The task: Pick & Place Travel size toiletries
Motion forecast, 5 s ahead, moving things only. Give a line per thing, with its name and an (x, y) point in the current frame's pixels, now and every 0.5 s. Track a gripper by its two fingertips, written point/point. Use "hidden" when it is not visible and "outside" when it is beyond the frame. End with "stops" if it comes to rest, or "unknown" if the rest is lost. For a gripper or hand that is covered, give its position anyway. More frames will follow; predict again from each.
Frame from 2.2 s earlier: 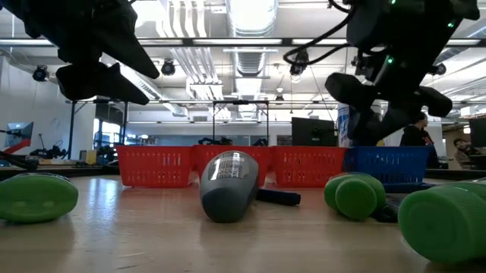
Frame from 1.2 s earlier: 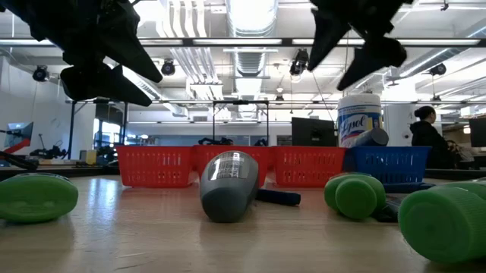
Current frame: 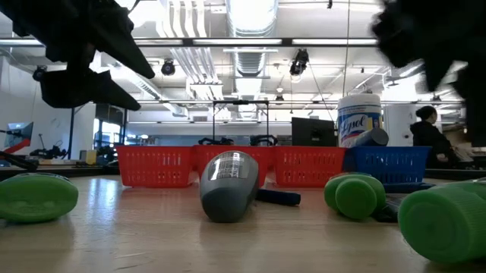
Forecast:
gray bottle: (229, 186) (229, 186) (229, 186) (159, 191) (148, 191) (148, 188) (143, 187) (137, 185) (156, 168) (181, 147) (233, 114)
robot's left gripper: (138, 105)/(152, 74) (175, 129)/(198, 91) (224, 136)/(268, 111) (240, 162)/(300, 133) (166, 116)/(232, 89) (111, 180)/(172, 166) (94, 181)/(147, 177) (87, 174)/(168, 171) (97, 204)/(160, 206) (120, 202)/(160, 204) (266, 84)/(305, 63)
robot's right gripper: (442, 91)/(480, 137) outside outside outside outside outside outside outside outside outside outside

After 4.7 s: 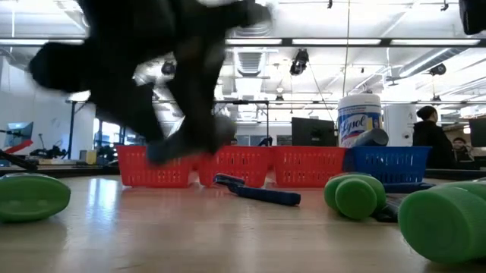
gray bottle: (191, 139) (261, 98) (330, 57) (374, 31) (377, 30) (377, 35) (376, 34) (386, 43) (410, 68) (416, 94) (393, 123)
robot's left gripper: (171, 155)/(207, 150) (294, 78)/(330, 59) (342, 50)/(375, 33) (361, 39)/(394, 22) (364, 38)/(398, 20) (359, 49)/(392, 34) (361, 47)/(395, 31) (358, 48)/(394, 31) (303, 94)/(337, 85) (264, 125)/(283, 119) (205, 112)/(213, 102)
robot's right gripper: outside outside/(456, 63) outside/(418, 48) outside/(412, 37) outside/(404, 46) outside/(399, 52) outside/(399, 37) outside/(396, 37) (404, 57)/(416, 77) (395, 93)/(412, 102) (366, 122)/(386, 128)

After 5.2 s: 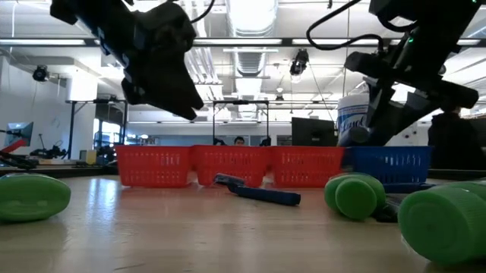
gray bottle: (384, 135) (386, 147) (386, 152) stops
green bottle: (29, 197) (29, 197) (29, 197) (29, 197) (29, 197) (29, 197) (29, 197) (29, 197) (41, 196) (52, 195) (123, 133)
robot's left gripper: (194, 116)/(201, 106) (196, 117)/(204, 107) (188, 120)/(194, 106) (129, 141)/(132, 126) (77, 146)/(90, 126) (104, 123)/(97, 95) (96, 91)/(25, 72) (84, 153)/outside (84, 183)/(5, 192) (64, 200)/outside (154, 107)/(163, 100)
robot's right gripper: (369, 127)/(390, 133) (366, 126)/(394, 134) (364, 120)/(400, 131) (356, 72)/(378, 105) (357, 70)/(378, 104) (365, 65)/(385, 103) (371, 65)/(390, 103) (372, 66)/(390, 104) (374, 70)/(391, 106) (378, 76)/(394, 111) (378, 76)/(394, 111)

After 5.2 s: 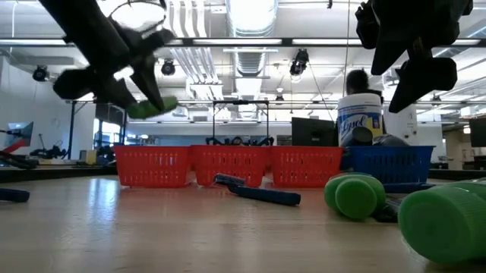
green bottle: (152, 108) (161, 133) (152, 176) stops
blue disposable razor: (9, 195) (9, 195) (9, 195) (9, 195) (9, 195) (9, 195) (14, 190) (25, 176) (37, 163) (116, 115) (209, 101)
robot's left gripper: (146, 114)/(161, 106) (154, 139)/(171, 132) (160, 132)/(180, 121) (178, 78)/(178, 56) (25, 124)/outside outside outside outside outside (95, 123)/(95, 121) (230, 99)/(232, 96)
robot's right gripper: (377, 77)/(392, 111) (374, 77)/(392, 111) (381, 75)/(396, 110) (391, 69)/(408, 108) (381, 63)/(403, 105) (370, 58)/(392, 101) (371, 59)/(391, 101) (371, 59)/(391, 101) (371, 59)/(391, 101) (371, 59)/(391, 101) (349, 40)/(376, 81)

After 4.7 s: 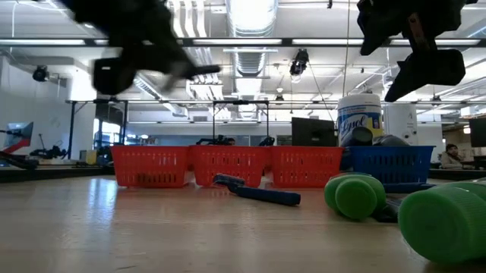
blue disposable razor: (188, 74) (224, 119) (222, 145) (226, 177) stops
robot's left gripper: (193, 77)/(195, 74) (239, 122)/(242, 119) (240, 143)/(244, 141) (227, 154)/(238, 148) (244, 110)/(257, 101) (250, 80)/(257, 64) (199, 92)/(195, 78) (179, 95)/(172, 82) (190, 95)/(184, 86) (256, 129)/(245, 129) (267, 188)/(252, 195)
robot's right gripper: (364, 59)/(387, 100) (351, 34)/(377, 77) (353, 35)/(379, 78) (354, 35)/(379, 78) (359, 34)/(384, 78) (372, 29)/(398, 79) (375, 67)/(411, 115) (425, 111)/(478, 146) (425, 127)/(476, 159) (440, 106)/(484, 134) (440, 108)/(484, 136)

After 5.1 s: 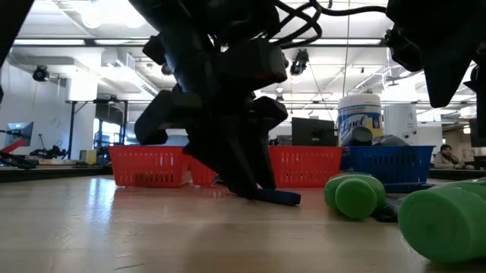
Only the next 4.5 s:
blue disposable razor: (257, 192) (248, 193) (243, 172) (229, 83) (212, 142) (221, 158) (224, 175) stops
robot's left gripper: (268, 189)/(254, 196) (246, 202)/(234, 206) (244, 174)/(242, 174) (236, 83)/(238, 81) (217, 140)/(220, 138) (219, 145)/(228, 140) (229, 113)/(240, 105) (228, 83)/(237, 74) (221, 77)/(230, 68) (220, 77)/(229, 69)
robot's right gripper: (440, 109)/outside (441, 110)/(484, 137) (443, 112)/(484, 138) (428, 111)/(467, 136) (421, 110)/(456, 135) (421, 110)/(456, 135) (437, 126)/(481, 150) (409, 142)/(458, 171) (418, 190)/(456, 201) (433, 201)/(448, 205)

